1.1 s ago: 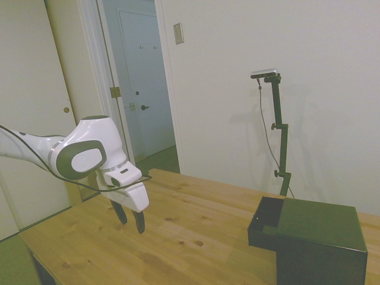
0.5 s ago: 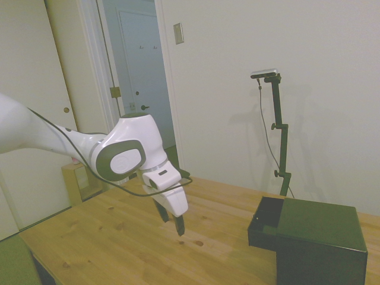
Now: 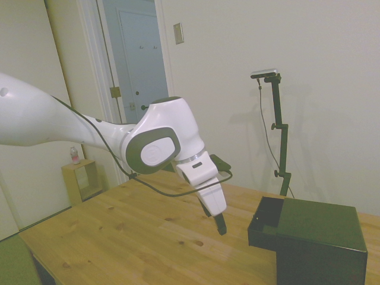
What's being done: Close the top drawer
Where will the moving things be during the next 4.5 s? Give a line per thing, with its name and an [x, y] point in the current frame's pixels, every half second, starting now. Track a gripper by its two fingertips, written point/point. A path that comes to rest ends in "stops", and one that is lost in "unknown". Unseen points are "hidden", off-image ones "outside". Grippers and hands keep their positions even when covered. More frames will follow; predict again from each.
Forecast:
black top drawer: [271, 225] [271, 225] [271, 225] [271, 225] [271, 225] [275, 226] [283, 228] [293, 230] [298, 231] [299, 231]
gripper: [223, 231]/[211, 214] [244, 233]/[232, 216] [239, 231]/[230, 218] [243, 230]/[238, 223] [245, 229]/[245, 229] [251, 229]/[251, 229] [260, 231]/[260, 231] [269, 234]/[269, 234] [274, 236]/[274, 236] [266, 232]/[266, 232]

